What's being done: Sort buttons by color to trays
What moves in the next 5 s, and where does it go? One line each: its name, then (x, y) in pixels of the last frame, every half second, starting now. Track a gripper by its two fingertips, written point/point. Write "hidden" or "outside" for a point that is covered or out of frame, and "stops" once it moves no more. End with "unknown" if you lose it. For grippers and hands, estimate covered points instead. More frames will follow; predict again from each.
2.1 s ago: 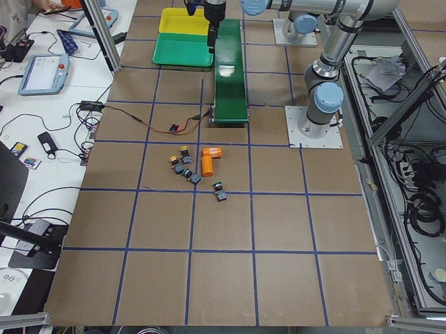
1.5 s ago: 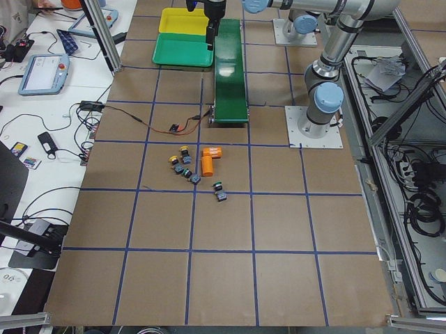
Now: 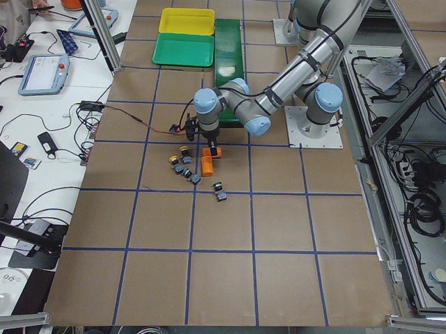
orange cylinder with white print: (212, 152) (212, 152) (214, 140) (216, 126) (220, 112) (226, 102) (227, 101) (228, 99) (228, 97) (227, 94) (227, 92)
robot's left gripper: (214, 154)/(212, 138) (217, 161)/(215, 146) (216, 158)/(214, 149) (215, 140)/(216, 131) (218, 113)/(225, 107) (222, 105)/(231, 102) (226, 103)/(235, 101) (220, 102)/(235, 97) (213, 121)/(229, 110) (202, 149)/(219, 138) (199, 166)/(217, 157)

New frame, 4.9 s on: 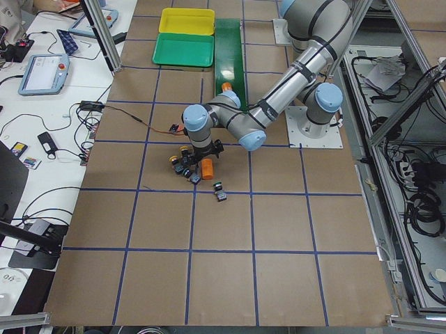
orange cylinder with white print: (227, 92) (227, 89) (227, 86) (227, 84) (227, 82) hidden hidden hidden hidden (227, 68) (227, 67)
plain orange cylinder: (207, 169) (207, 169) (208, 167) (210, 164) (215, 136) (225, 109) (228, 103) (229, 101) hidden hidden (229, 91)
robot's left gripper: (199, 165)/(217, 157) (202, 167)/(220, 160) (201, 169)/(218, 162) (204, 166)/(214, 163) (209, 136)/(219, 133) (220, 108)/(229, 105) (224, 99)/(234, 96) (216, 101)/(232, 97) (200, 119)/(219, 113) (180, 136)/(200, 132) (177, 151)/(196, 148)

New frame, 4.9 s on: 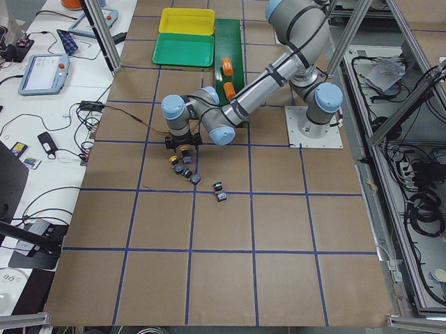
orange cylinder with white print: (227, 67) (227, 65) (226, 62) (226, 60) (226, 57) (226, 55) (226, 53) (226, 50) (226, 48) (226, 46) (226, 44)
plain orange cylinder: (229, 91) (229, 89) (229, 86) (229, 84) (229, 81) hidden hidden hidden hidden hidden (229, 66)
yellow push button: (185, 154) (188, 151) (191, 147) (208, 125) (226, 104) hidden hidden hidden hidden hidden (232, 89)
yellow push button: (176, 165) (176, 165) (176, 165) (176, 165) (176, 165) (176, 165) (176, 165) (176, 165) (176, 165) (176, 165) (184, 156)
robot's left gripper: (177, 150)/(196, 148) (184, 154)/(195, 153) (189, 146)/(195, 144) (207, 120)/(213, 118) (223, 105)/(226, 100) (231, 105)/(232, 100) (221, 105)/(222, 92) (198, 134)/(201, 119) (179, 164)/(185, 148) (173, 173)/(181, 157) (178, 169)/(183, 159)

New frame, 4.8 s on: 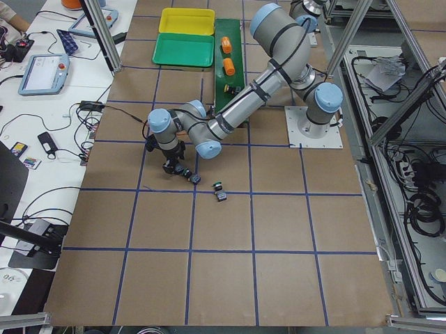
orange cylinder with white print: (226, 45) (226, 43) (226, 41) hidden hidden hidden hidden (225, 31) (225, 29) (225, 27) (225, 25)
plain orange cylinder: (229, 67) (229, 65) (229, 62) hidden hidden hidden hidden (228, 51) (228, 49) (228, 47) (228, 45)
yellow push button: (232, 90) (232, 87) (232, 85) (232, 82) (232, 80) (232, 78) (232, 75) (231, 73) (231, 70) (231, 68) (231, 66)
yellow push button: (176, 165) (195, 141) (214, 117) (225, 103) (228, 102) hidden hidden hidden hidden (227, 88) hidden
green push button: (192, 176) (192, 176) (192, 176) (192, 176) (192, 176) (192, 176) (192, 176) (192, 176) (192, 176) (192, 175) (204, 147)
robot's left gripper: (175, 173)/(183, 159) (185, 155)/(188, 148) (210, 119)/(211, 112) (232, 104)/(231, 97) (228, 104)/(227, 95) (219, 109)/(217, 94) (204, 144)/(209, 127) (192, 172)/(201, 157) (188, 180)/(198, 165) (189, 179)/(197, 167) (202, 152)/(205, 145)
robot's right gripper: outside outside outside outside outside outside outside (241, 2)/outside (241, 4)/outside (239, 8)/(243, 1) (238, 15)/(242, 7)

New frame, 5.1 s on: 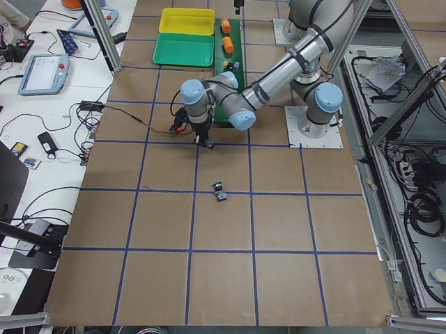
orange cylinder with white print: (225, 25) hidden hidden hidden hidden hidden hidden (217, 12) stops
plain orange cylinder: (228, 45) hidden hidden hidden (227, 36) (227, 34) (227, 33) (227, 31) (227, 29) (227, 27) (227, 25)
yellow push button: (231, 65) (231, 63) (231, 61) (231, 58) (231, 56) (227, 48) (215, 28) (204, 9) (199, 14) (194, 23) (193, 26)
yellow push button: hidden hidden hidden (227, 78) hidden (227, 73) (227, 71) (227, 69) (226, 66) (226, 63) hidden
green push button: (206, 143) (212, 127) (218, 112) (225, 97) hidden hidden hidden (224, 85) hidden hidden hidden
green push button: (220, 191) (220, 191) (220, 191) (220, 191) (220, 191) (220, 191) (220, 191) (220, 191) (219, 170) (218, 144) (220, 126)
robot's left gripper: (205, 145)/(207, 138) (218, 111)/(219, 105) (224, 101)/(224, 95) (222, 103)/(221, 89) (208, 130)/(211, 113) (203, 167)/(214, 151) (205, 190)/(222, 180) (207, 199)/(225, 190) (216, 190)/(223, 185) (216, 154)/(219, 147) (223, 116)/(224, 109)
robot's right gripper: (237, 16)/(242, 8) (236, 26)/(240, 18) (230, 42)/(235, 33) (227, 52)/(231, 44) (228, 60)/(232, 51) (229, 56)/(231, 52) (219, 37)/(221, 34) (200, 11)/(202, 8) (192, 12)/(194, 9) (190, 16)/(193, 11) (194, 9)/(199, 0)

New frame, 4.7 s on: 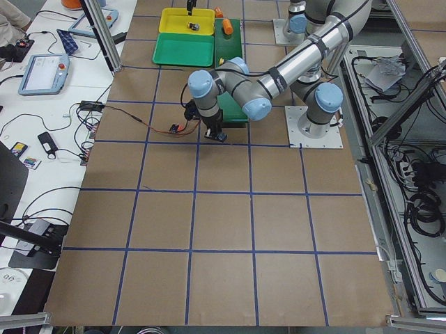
yellow push button: (226, 63) hidden hidden hidden hidden (226, 52) (226, 50) (226, 48) (226, 46) (226, 44) (226, 42)
green push button: hidden hidden hidden hidden hidden (224, 68) (224, 66) (224, 63) (224, 61) (224, 59) (224, 57)
green push button: (217, 136) (222, 120) (226, 105) (228, 97) (228, 96) (228, 94) (228, 91) (228, 89) (227, 86) (227, 84) (227, 81)
robot's left gripper: (217, 140)/(220, 133) (227, 106)/(227, 100) (230, 101)/(229, 95) (227, 102)/(224, 92) (206, 83)/(203, 69) (195, 59)/(194, 44) (197, 61)/(196, 47) stops
robot's right gripper: (190, 16)/(194, 8) (202, 2)/outside (220, 2)/outside (224, 6)/outside (226, 9)/outside (227, 14)/(230, 5) (224, 23)/(228, 13) (220, 33)/(225, 24) (218, 44)/(223, 34) (219, 50)/(224, 40) (224, 50)/(227, 45)

